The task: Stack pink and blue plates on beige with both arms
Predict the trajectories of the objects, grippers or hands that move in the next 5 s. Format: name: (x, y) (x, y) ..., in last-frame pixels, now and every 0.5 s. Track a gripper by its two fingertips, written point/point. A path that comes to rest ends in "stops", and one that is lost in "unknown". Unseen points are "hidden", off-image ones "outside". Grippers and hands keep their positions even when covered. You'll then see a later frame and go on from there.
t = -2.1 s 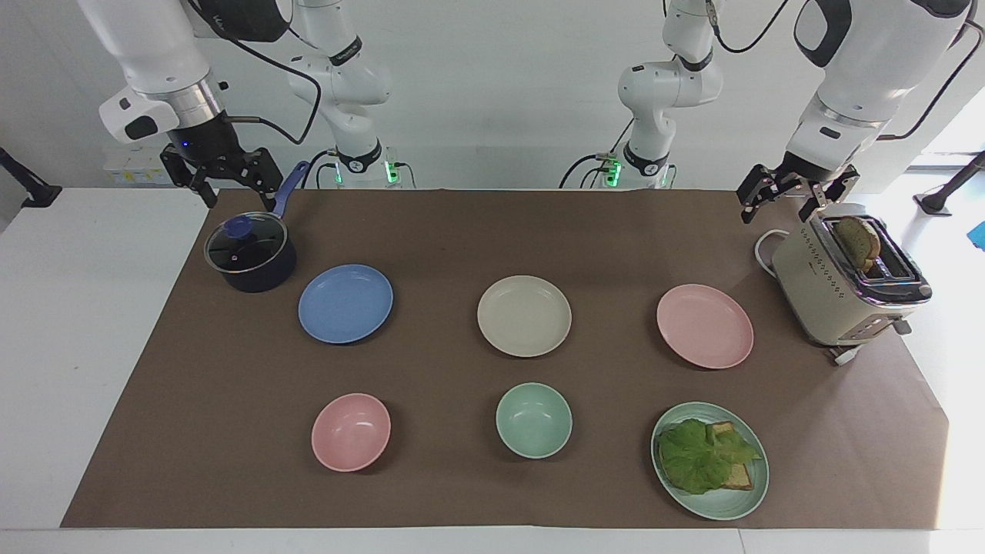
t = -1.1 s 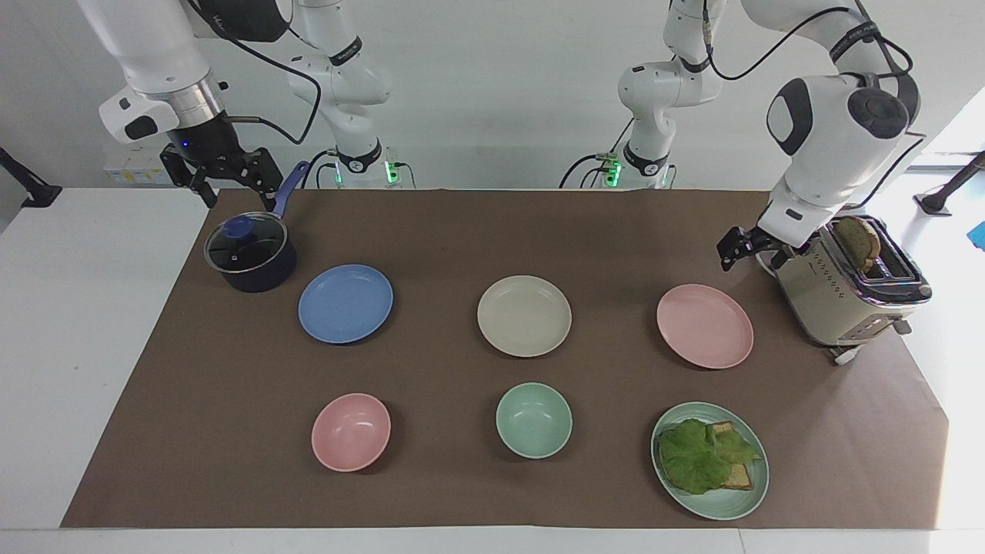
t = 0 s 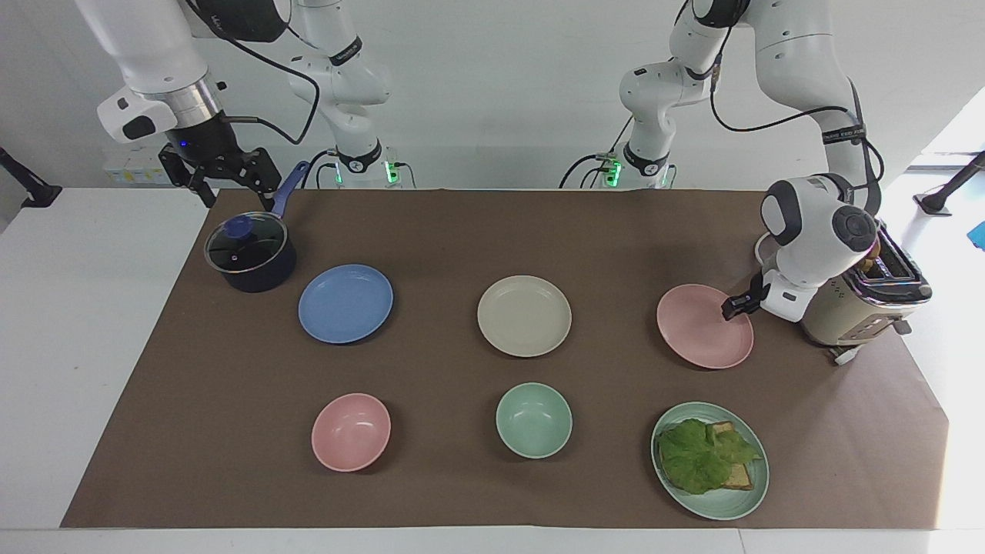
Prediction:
pink plate: (705, 326) (699, 324) (657, 290) (566, 294) (530, 306) (525, 312) stops
blue plate: (345, 303) (345, 303) (345, 303) (345, 303) (345, 303) (345, 303) (345, 303) (345, 303) (347, 303) (353, 305) (366, 311)
robot's left gripper: (728, 317)/(751, 309) (738, 308)/(740, 307) (699, 271)/(701, 270) (598, 276)/(600, 275) (569, 294)/(581, 292) (618, 305)/(660, 298) (720, 264)/(770, 262) (730, 239)/(783, 238) (739, 239)/(792, 238) stops
robot's right gripper: (214, 204)/(269, 207) (213, 203)/(267, 207) (212, 203)/(267, 207) (212, 203)/(267, 207) (211, 204)/(266, 208) (217, 236)/(270, 240) (240, 300)/(288, 301) (273, 314)/(315, 314) (293, 315)/(320, 313) (308, 311)/(314, 310) (319, 311)/(321, 311)

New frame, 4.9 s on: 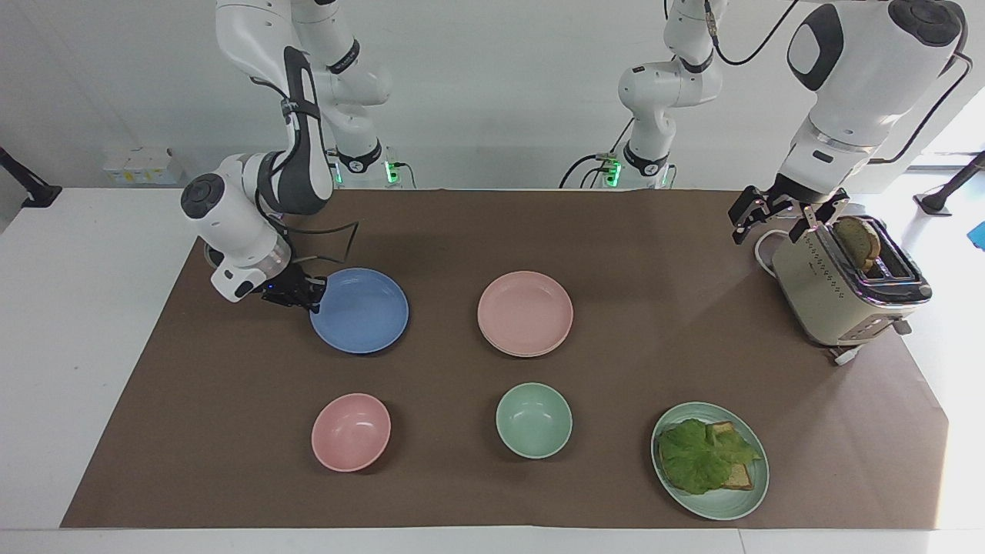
blue plate: (359, 311) (395, 312) (465, 311) (502, 315) (525, 311) stops
robot's right gripper: (314, 310)/(316, 310) (346, 313)/(349, 313) (416, 309)/(418, 309) (455, 313)/(458, 312) (479, 310)/(481, 310) (468, 309)/(495, 306) (435, 304)/(476, 300) (321, 280)/(369, 284) (260, 238)/(312, 246) (244, 207)/(298, 214) (224, 202)/(281, 208)

